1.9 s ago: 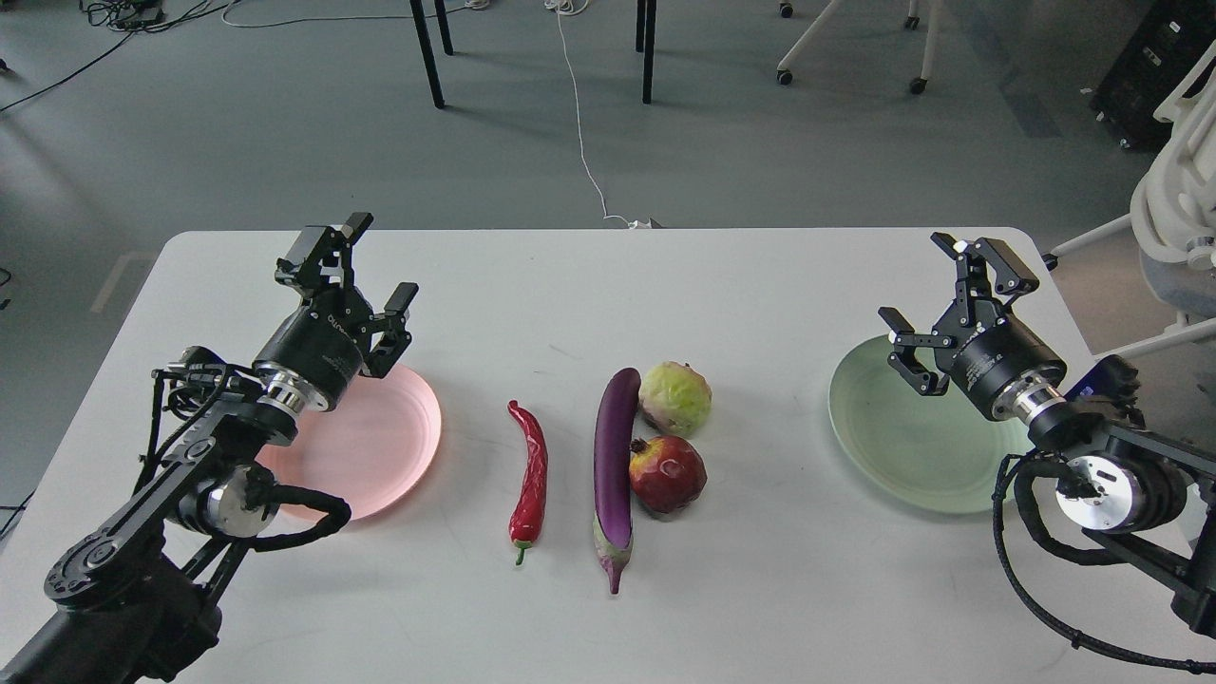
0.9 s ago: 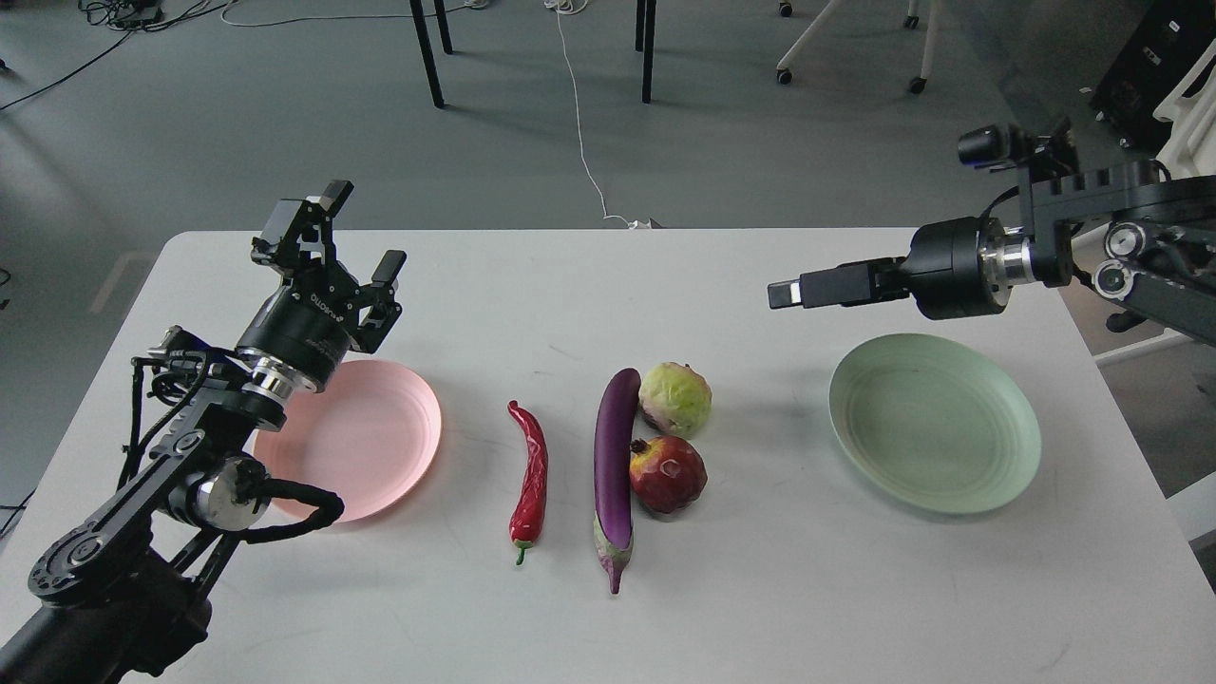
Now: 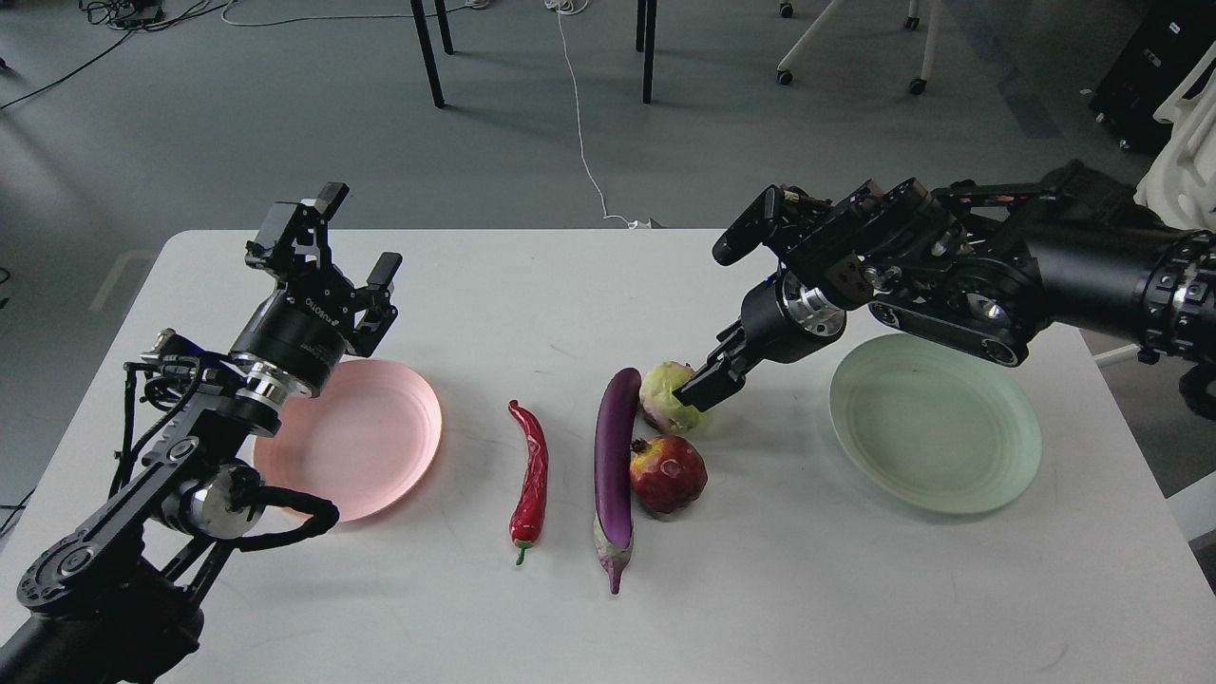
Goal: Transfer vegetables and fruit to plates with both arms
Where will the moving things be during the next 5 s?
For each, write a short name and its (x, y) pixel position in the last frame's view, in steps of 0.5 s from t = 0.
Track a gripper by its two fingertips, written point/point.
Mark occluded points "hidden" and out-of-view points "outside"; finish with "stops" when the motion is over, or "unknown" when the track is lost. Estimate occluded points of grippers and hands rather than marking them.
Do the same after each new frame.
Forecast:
pale green round fruit: (675, 399) (675, 399) (711, 365) (748, 330) (850, 322) (950, 346) (946, 365) (949, 368) (950, 369) hidden hidden
robot's right gripper: (680, 398)/(721, 347) (655, 406)/(697, 356) (661, 417)/(694, 379) (688, 389)/(712, 363) (863, 325)/(892, 301) (949, 373)/(983, 350) (933, 381)/(985, 344) (854, 304)/(905, 263) (671, 411)/(706, 355) (647, 485)/(677, 425) (652, 495)/(676, 448)

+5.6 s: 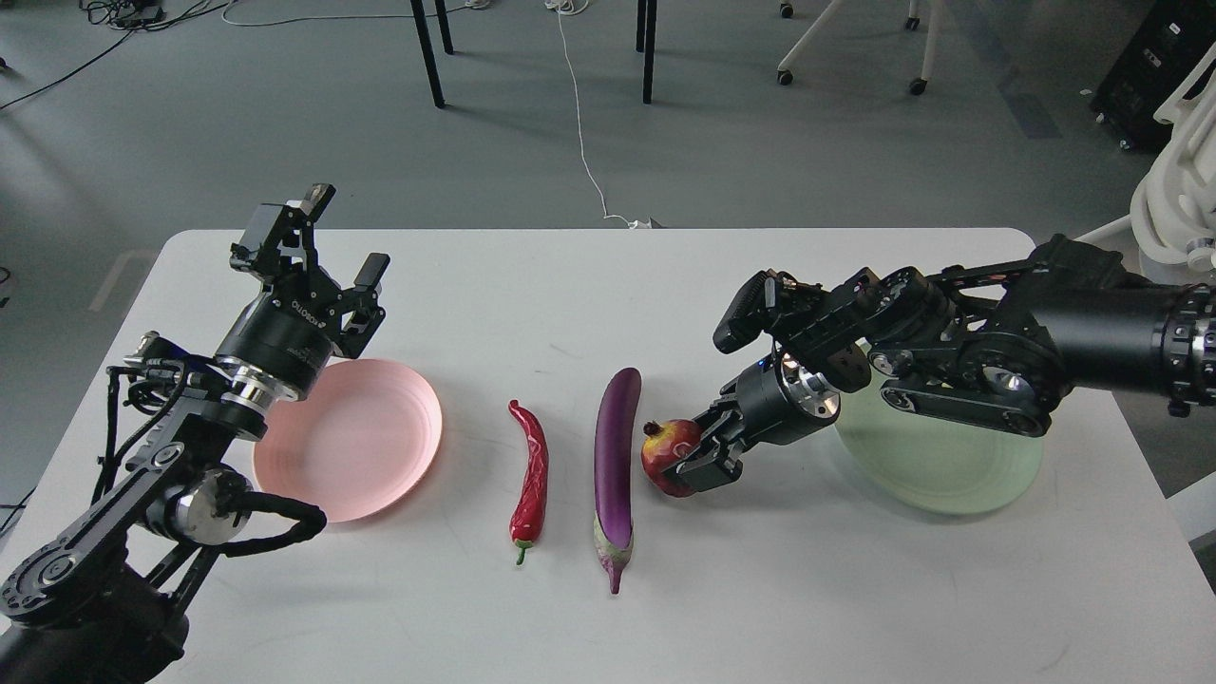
red pomegranate: (678, 458) (856, 403) (951, 437) (946, 445) stops
robot's left gripper: (329, 188)/(386, 253) (335, 191)/(391, 255) (340, 194)/(396, 258) (337, 193)/(392, 257) (300, 172)/(358, 237) (444, 218)/(460, 269) (592, 410)/(536, 384) (589, 451)/(522, 447) (568, 472)/(501, 458) (572, 468)/(507, 447) (568, 467)/(514, 448)
robot's right gripper: (675, 469)/(691, 439) (845, 419)/(866, 390) (941, 454)/(967, 423) (922, 443)/(966, 394) (825, 264)/(860, 292) (988, 190)/(927, 263) (1051, 238)/(974, 302) (1043, 241)/(966, 305) stops

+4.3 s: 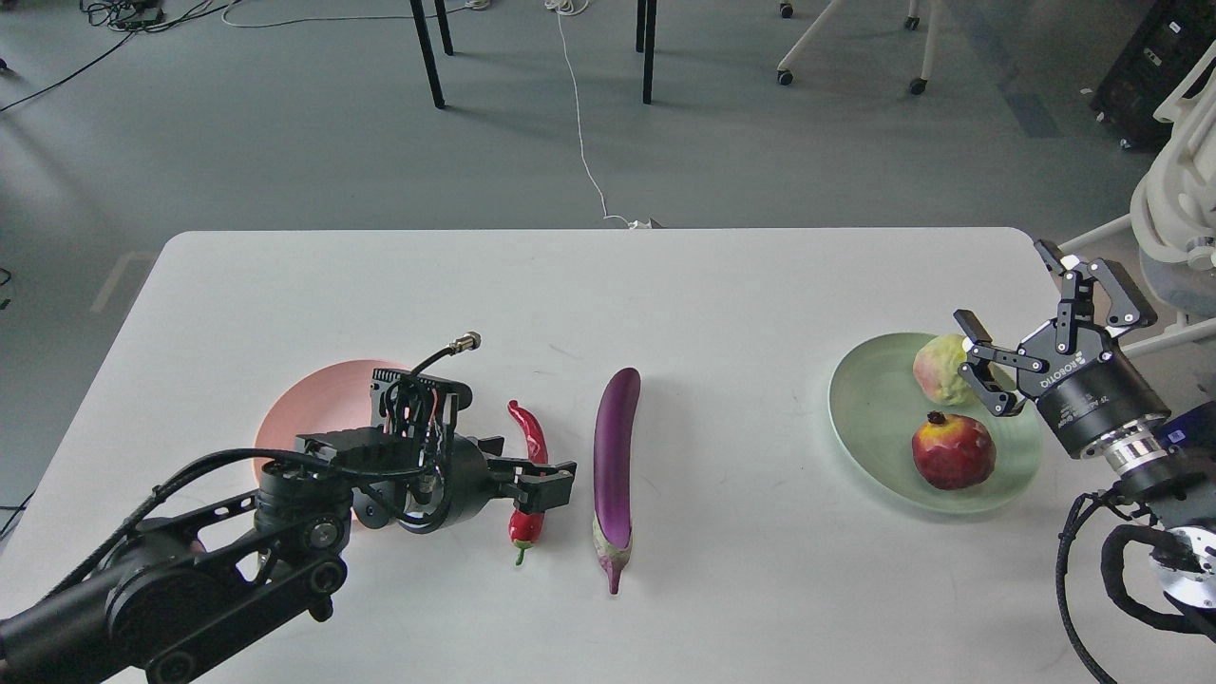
red chili pepper: (530, 481) (530, 481) (529, 480) (525, 474) (552, 458) (608, 407) (539, 374) (326, 402) (339, 437) (347, 445) (350, 447)
robot's left gripper: (573, 476)/(507, 456) (569, 466)/(516, 447) (558, 471)/(506, 453) (545, 466)/(532, 462) (562, 461)/(555, 459) (631, 377)/(623, 375) (611, 335)/(602, 335) (359, 392)/(349, 390) (344, 416)/(283, 401) (453, 375)/(396, 361) (626, 410)/(566, 388)

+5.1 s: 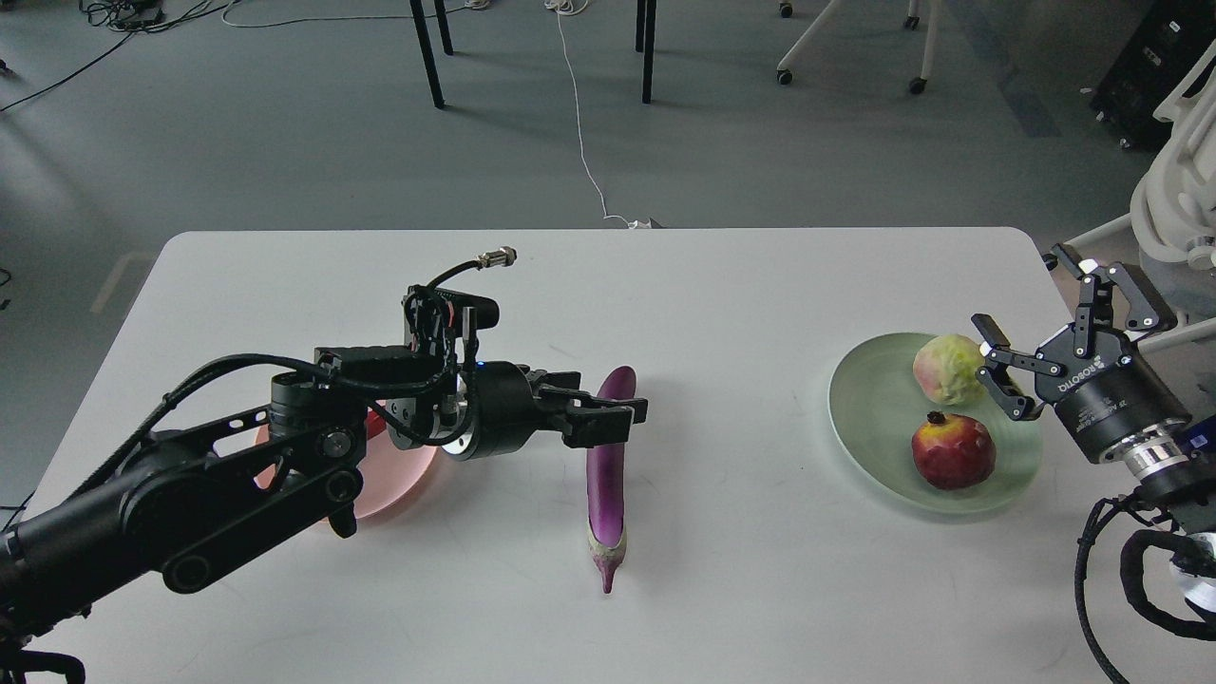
long purple eggplant: (608, 475) (608, 475) (608, 475) (616, 477) (627, 418) (545, 405) (438, 434) (350, 465) stops
robot's left gripper: (644, 415)/(582, 393) (645, 429)/(583, 411) (644, 443)/(582, 425) (634, 452)/(610, 445) (652, 410)/(637, 406) (495, 361)/(481, 353) (397, 439)/(383, 427) (393, 446)/(341, 407) (415, 376)/(360, 352) (410, 132)/(416, 203) (368, 149)/(411, 218)
robot's right gripper: (1055, 248)/(978, 311) (1056, 250)/(980, 314) (1058, 250)/(981, 314) (1062, 246)/(984, 309) (1062, 246)/(984, 309) (1063, 245)/(984, 309) (1063, 245)/(985, 308) (1064, 245)/(986, 308) (1064, 245)/(985, 308) (1065, 212)/(986, 276) (1017, 225)/(946, 285)

